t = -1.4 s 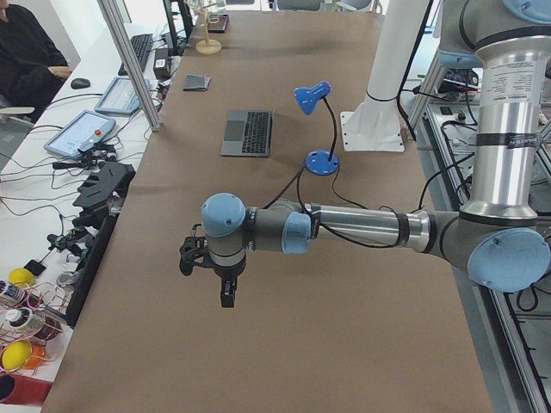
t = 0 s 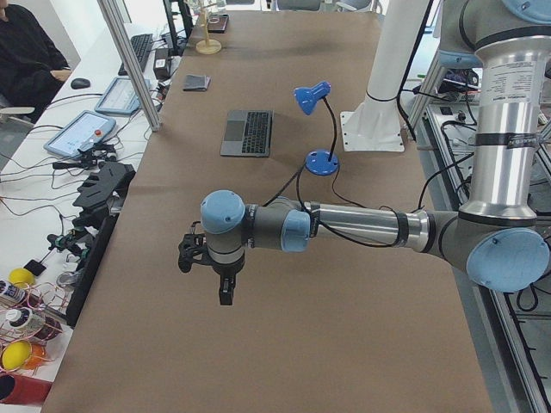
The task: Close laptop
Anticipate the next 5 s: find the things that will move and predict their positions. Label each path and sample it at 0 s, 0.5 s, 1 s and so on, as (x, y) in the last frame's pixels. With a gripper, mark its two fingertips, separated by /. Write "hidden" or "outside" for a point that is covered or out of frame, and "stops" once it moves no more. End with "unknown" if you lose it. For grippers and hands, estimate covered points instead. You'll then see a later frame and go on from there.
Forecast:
left gripper: (226, 304)/(226, 301) (223, 271)/(223, 269) (220, 239)/(220, 237) (221, 207)/(221, 205) (237, 179)/(237, 177) (254, 150)/(254, 149) (265, 139)/(265, 138) (274, 137)/(274, 135) (282, 133)/(282, 132) (283, 127)/(283, 126) (271, 126)/(271, 124)
right gripper: outside outside outside (257, 31)/(257, 30) (270, 41)/(270, 40) (284, 52)/(284, 50) (292, 61)/(292, 60) (298, 71)/(298, 69) (301, 80)/(301, 78) (293, 85)/(293, 83) (282, 86)/(282, 84)

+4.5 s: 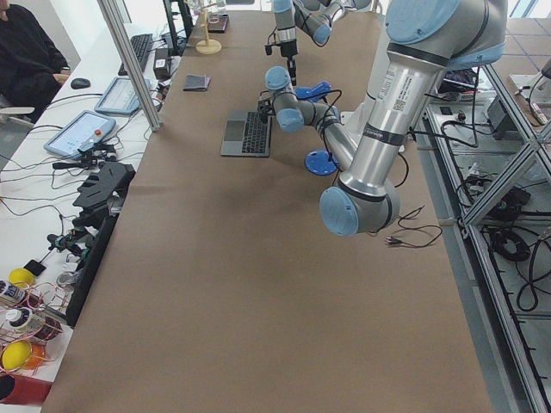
left gripper: (283, 127)/(283, 126) (271, 126)/(271, 124) (259, 124)/(259, 122) (247, 122)/(247, 121) (243, 127)/(243, 125) (237, 133)/(237, 131) (232, 139)/(232, 137) (230, 142)/(230, 140) (228, 135)/(228, 134) (226, 156)/(226, 154) (224, 196)/(224, 194)
right gripper: (294, 85)/(294, 83) (282, 86)/(282, 84) (271, 86)/(271, 85) (259, 87)/(259, 85) (246, 95)/(246, 94) (239, 102)/(239, 100) (235, 107)/(235, 106) (232, 110)/(232, 108) (231, 101)/(231, 100) (235, 82)/(235, 80) (241, 55)/(241, 53)

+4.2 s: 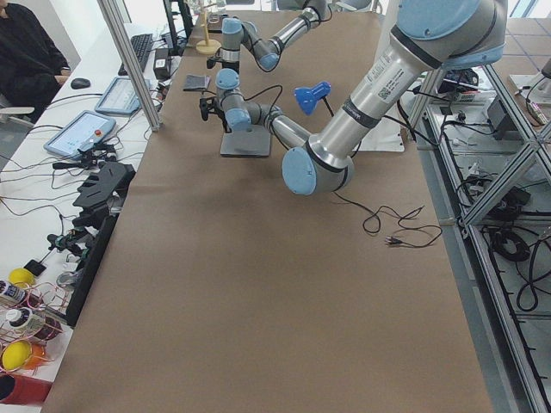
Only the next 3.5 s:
left gripper: (227, 132)/(227, 131) (225, 172)/(225, 171) (223, 212)/(223, 211) (223, 251)/(223, 249) (233, 285)/(233, 282) (240, 310)/(240, 307) (242, 306)/(242, 304) (243, 303)/(243, 300)
right gripper: (231, 98)/(231, 96) (237, 71)/(237, 69) (244, 44)/(244, 42) (251, 21)/(251, 20) (264, 16)/(264, 14) (274, 12)/(274, 10) (276, 11)/(276, 9) (279, 10)/(279, 9)

